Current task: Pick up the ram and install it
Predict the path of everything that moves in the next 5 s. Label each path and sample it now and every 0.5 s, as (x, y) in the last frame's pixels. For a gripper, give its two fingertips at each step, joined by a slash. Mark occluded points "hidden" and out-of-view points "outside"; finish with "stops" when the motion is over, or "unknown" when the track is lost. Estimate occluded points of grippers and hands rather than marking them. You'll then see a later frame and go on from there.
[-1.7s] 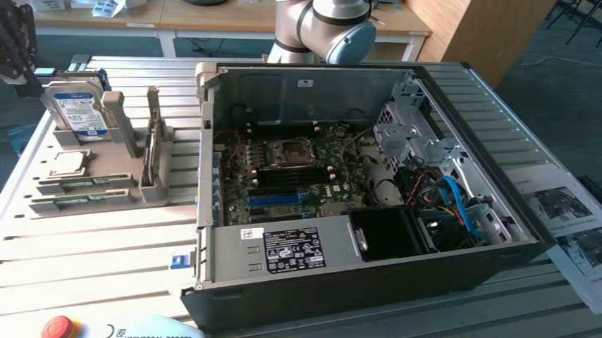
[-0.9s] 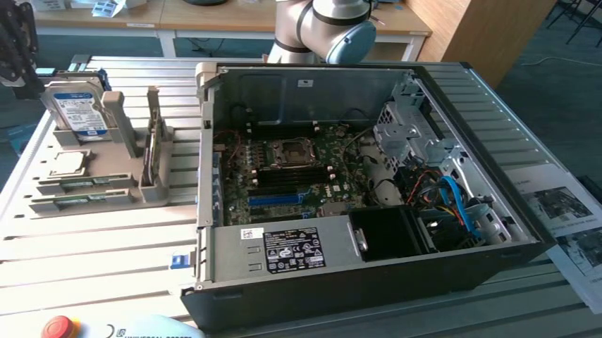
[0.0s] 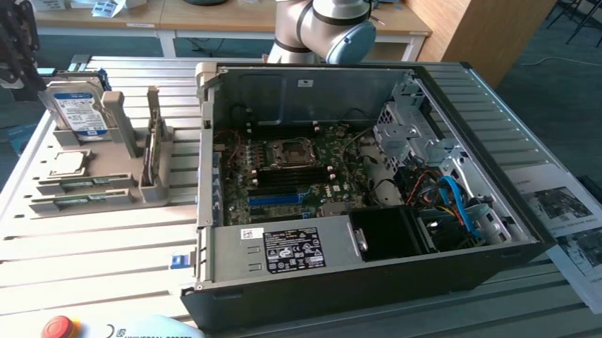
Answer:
gripper: (38, 93)/(32, 103) (38, 93)/(32, 103) (39, 94)/(33, 103) (41, 97)/(35, 107) (43, 101)/(37, 111) (46, 105)/(40, 115) (48, 109)/(42, 118) (50, 112)/(44, 121) stops

